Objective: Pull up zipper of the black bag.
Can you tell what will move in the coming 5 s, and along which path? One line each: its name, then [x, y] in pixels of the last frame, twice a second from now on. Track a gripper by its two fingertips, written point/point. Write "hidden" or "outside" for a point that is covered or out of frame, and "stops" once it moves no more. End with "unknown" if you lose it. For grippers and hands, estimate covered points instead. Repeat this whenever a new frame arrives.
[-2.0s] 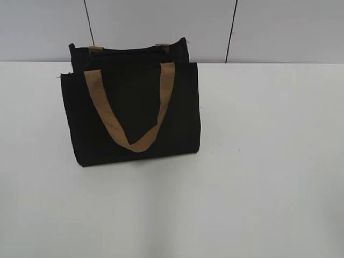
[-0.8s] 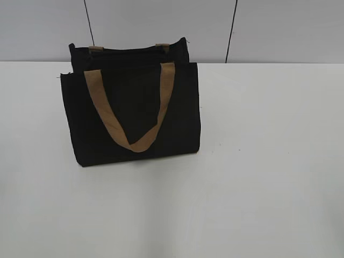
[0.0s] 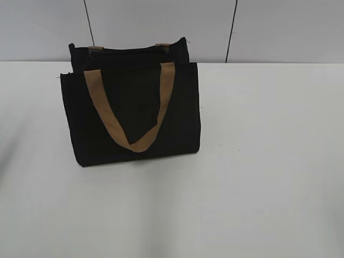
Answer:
robot's left gripper: outside outside/[19, 78] [37, 110]/[51, 116] [57, 110]/[68, 116] [80, 107]/[90, 114] [87, 108]/[87, 108] [68, 80]/[68, 80] [42, 38]/[43, 38] [45, 27]/[46, 27] [43, 22]/[43, 22] [34, 6]/[35, 6]

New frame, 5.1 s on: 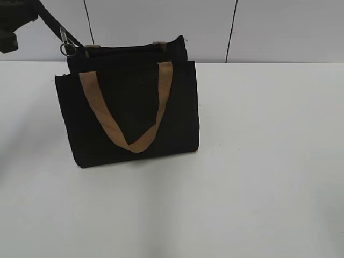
robot's right gripper: outside outside outside outside [341, 105]/outside [225, 118]/[245, 94] [210, 103]/[231, 79] [136, 84]/[155, 60] [96, 53]/[118, 32] [70, 39]/[96, 23] [72, 53]/[93, 40]

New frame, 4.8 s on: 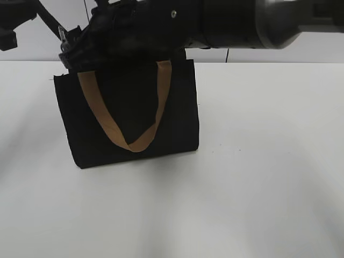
black tote bag with tan handles: [128, 104] [128, 104] [127, 104] [126, 103] [124, 102] [121, 105] [120, 108] stops
robot's right gripper: [70, 48]/[95, 33] [70, 56]/[86, 46] [72, 53]/[78, 49] [75, 48]/[75, 48] [72, 39]/[72, 39] [72, 44]/[72, 44] [72, 54]/[74, 52] [73, 53]/[73, 53] [72, 53]/[72, 53] [72, 53]/[72, 53] [70, 52]/[74, 50]

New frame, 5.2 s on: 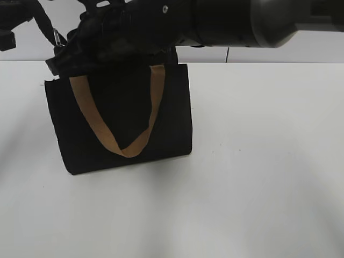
robot's left gripper: [29, 7]/[30, 7] [29, 7]/[30, 7] [29, 7]/[30, 7] [30, 7]/[30, 7] [32, 12]/[33, 12] [29, 6]/[30, 7] outside stops
robot's right gripper: [69, 52]/[74, 49] [67, 48]/[75, 43] [66, 51]/[75, 46] [70, 56]/[73, 55] [70, 52]/[70, 52] [79, 43]/[79, 43] [101, 44]/[101, 44] [74, 55]/[83, 50] [53, 53]/[72, 43] [53, 55]/[72, 44] [40, 57]/[55, 48]

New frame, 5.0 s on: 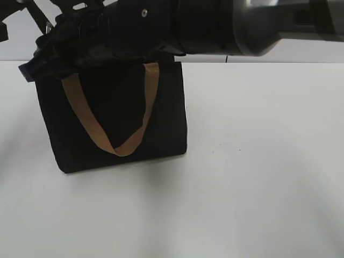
black tote bag with tan handles: [113, 105] [113, 105] [113, 105] [114, 105] [115, 104] [114, 103] [115, 99] [112, 100] [111, 100] [108, 107] [103, 111]
robot's left gripper: outside outside outside outside outside outside outside outside outside outside outside/[9, 25]
robot's right gripper: [40, 57]/[55, 48] [41, 56]/[54, 48] [46, 49]/[50, 47] [65, 50]/[65, 50] [92, 41]/[93, 41] [94, 45]/[94, 45] [119, 52]/[119, 52] [138, 57]/[138, 57] [174, 52]/[175, 52] [167, 53]/[169, 52] [153, 64]/[172, 57]

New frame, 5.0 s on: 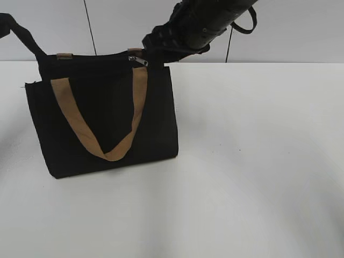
robot's left gripper: outside/[9, 25] outside/[8, 46] outside/[13, 35] outside outside/[3, 28] outside/[2, 23] outside outside outside outside outside
robot's right gripper: [153, 64]/[172, 57] [172, 63]/[189, 52] [199, 77]/[216, 63] [262, 65]/[285, 57] [317, 24]/outside outside/[274, 39] outside stops

